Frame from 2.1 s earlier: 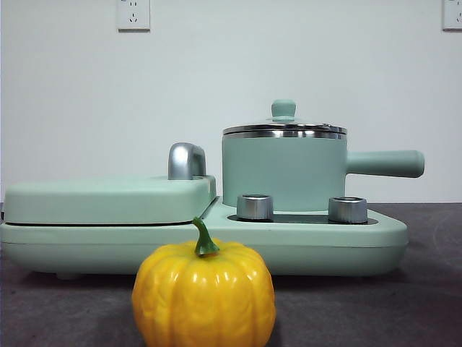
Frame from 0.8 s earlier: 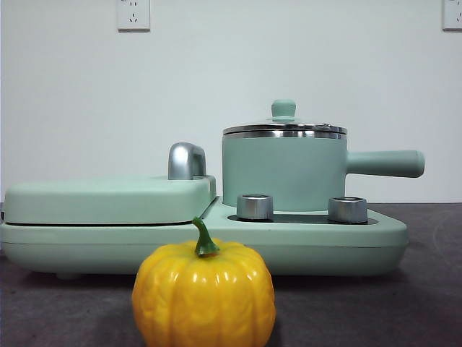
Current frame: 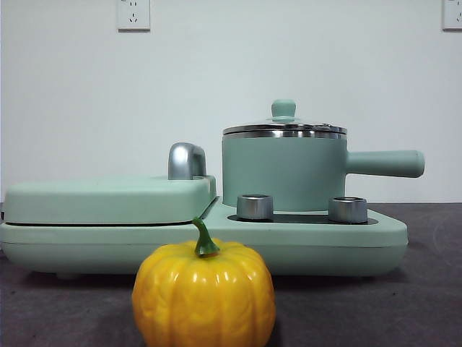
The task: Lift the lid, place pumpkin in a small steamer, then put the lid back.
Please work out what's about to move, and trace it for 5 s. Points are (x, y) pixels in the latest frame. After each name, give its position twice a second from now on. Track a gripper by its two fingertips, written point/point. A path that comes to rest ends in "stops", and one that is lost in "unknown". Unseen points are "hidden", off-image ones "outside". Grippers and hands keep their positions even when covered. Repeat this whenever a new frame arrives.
left gripper: outside outside (53, 8)/(57, 1) (94, 21)/(103, 14) (124, 29)/(139, 20) (187, 41)/(205, 31) (235, 69)/(255, 60) (259, 88)/(280, 80) (273, 101)/(291, 94) (284, 114)/(298, 109) (292, 114)/(299, 110)
right gripper: outside outside (420, 36)/(427, 39) (396, 40)/(414, 45) (388, 40)/(410, 46) (387, 40)/(409, 46) (385, 37)/(407, 43) stops

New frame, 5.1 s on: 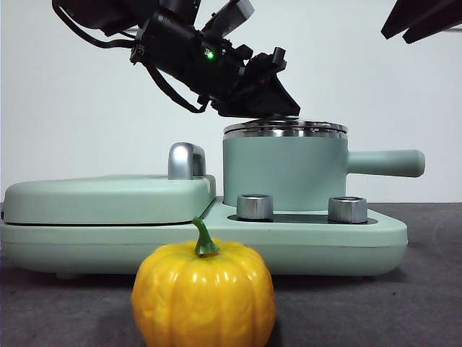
glass lid with green knob: (285, 122) (285, 122) (279, 108) (245, 64) (175, 54) (112, 48) (71, 42) (61, 40) stops
left gripper: (293, 114)/(299, 110) (293, 113)/(299, 109) (288, 99)/(293, 95) (253, 49)/(260, 45) (180, 38)/(192, 31) (120, 34)/(134, 27) (80, 29)/(95, 21) (68, 26)/(84, 18) stops
right gripper: (384, 35)/(406, 40) (384, 36)/(407, 41) (385, 37)/(407, 42) (385, 37)/(407, 42) (385, 37)/(407, 42) (345, 30)/(364, 43) (285, 68)/(303, 81) (228, 154)/(246, 159) (189, 224)/(207, 223) (181, 272)/(215, 254) (178, 299)/(220, 270)

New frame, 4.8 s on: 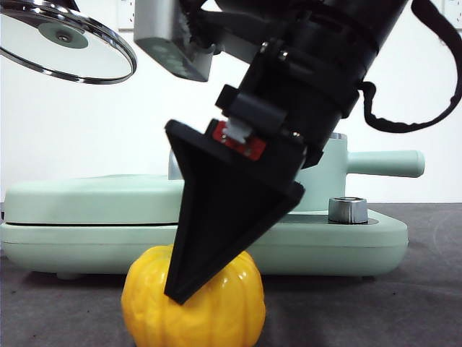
yellow toy pumpkin: (193, 298) (205, 298) (251, 257) (318, 133) (350, 43) (328, 40) (284, 86) (265, 133) (268, 158) hidden hidden
right gripper: (173, 299)/(212, 270) (185, 300)/(233, 269) (228, 234)/(289, 217) (285, 93)/(366, 106) (313, 4)/(402, 23) (297, 14)/(368, 24) (261, 67)/(314, 73) (244, 120)/(291, 122) (249, 149)/(294, 148) (250, 172)/(295, 169) (241, 167)/(296, 167)

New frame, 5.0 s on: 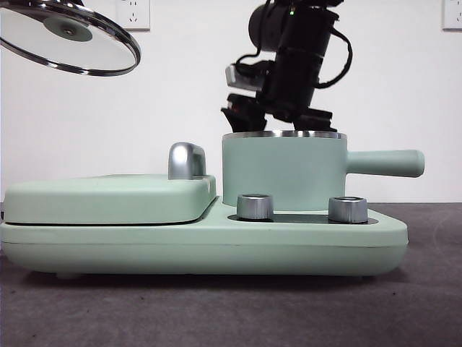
glass lid with green knob: (66, 35) (66, 35) (69, 36) (77, 41) (122, 43) (192, 49) (244, 63) (267, 80) (279, 108) (282, 114) (283, 120)
left gripper: (73, 20)/(88, 12) (73, 20)/(88, 12) (76, 21)/(91, 14) (84, 26)/(99, 18) (128, 27)/(142, 19) (195, 30)/(208, 22) (249, 46)/(259, 40) (272, 64)/(280, 60) (285, 94)/(293, 90) (289, 100)/(296, 97) (291, 108)/(297, 105)
right gripper: (241, 171)/(296, 171) (249, 79)/(297, 87) (292, 49)/(339, 59) (374, 41)/(425, 53) outside outside outside outside outside outside outside

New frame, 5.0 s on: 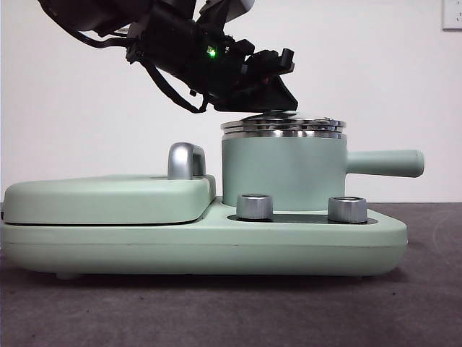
left gripper: (291, 108)/(297, 105) (291, 114)/(299, 110) (269, 107)/(294, 99) (192, 93)/(221, 76) (73, 92)/(104, 71) (4, 93)/(38, 72) outside outside outside outside outside
right gripper: outside outside outside outside (429, 45)/(455, 70) (378, 66)/(417, 87) (371, 69)/(386, 79) (365, 63)/(373, 70) stops

